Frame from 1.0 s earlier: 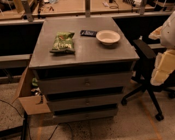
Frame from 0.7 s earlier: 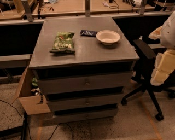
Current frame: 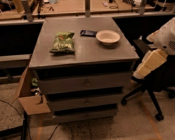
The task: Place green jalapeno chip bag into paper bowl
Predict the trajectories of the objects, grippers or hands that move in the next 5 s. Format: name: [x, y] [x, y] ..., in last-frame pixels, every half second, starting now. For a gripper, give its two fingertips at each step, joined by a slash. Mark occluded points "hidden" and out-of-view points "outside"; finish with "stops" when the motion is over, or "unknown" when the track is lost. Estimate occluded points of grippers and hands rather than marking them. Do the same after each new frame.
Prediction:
robot gripper: [136, 76]/[148, 38] [119, 76]/[138, 45] [99, 74]/[123, 48] [99, 70]/[125, 45] [93, 68]/[119, 44] [84, 68]/[110, 46] [75, 67]/[100, 47] [67, 60]/[92, 42] [59, 54]/[84, 38] [55, 51]/[78, 39] [56, 50]/[72, 42]

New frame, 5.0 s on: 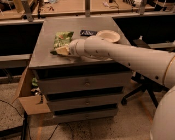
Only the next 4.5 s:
green jalapeno chip bag: [63, 43] [64, 40] [71, 36] [86, 28] [101, 23] [112, 21] [115, 22] [109, 30] [107, 32] [107, 32]
robot gripper: [56, 50]/[72, 42] [60, 47]/[68, 42] [67, 39]/[73, 36] [81, 33]/[86, 30] [94, 29]/[100, 26] [105, 26]/[110, 23] [107, 27]/[113, 24] [101, 29]/[114, 22] [94, 33]/[121, 19] [98, 35]/[129, 19]

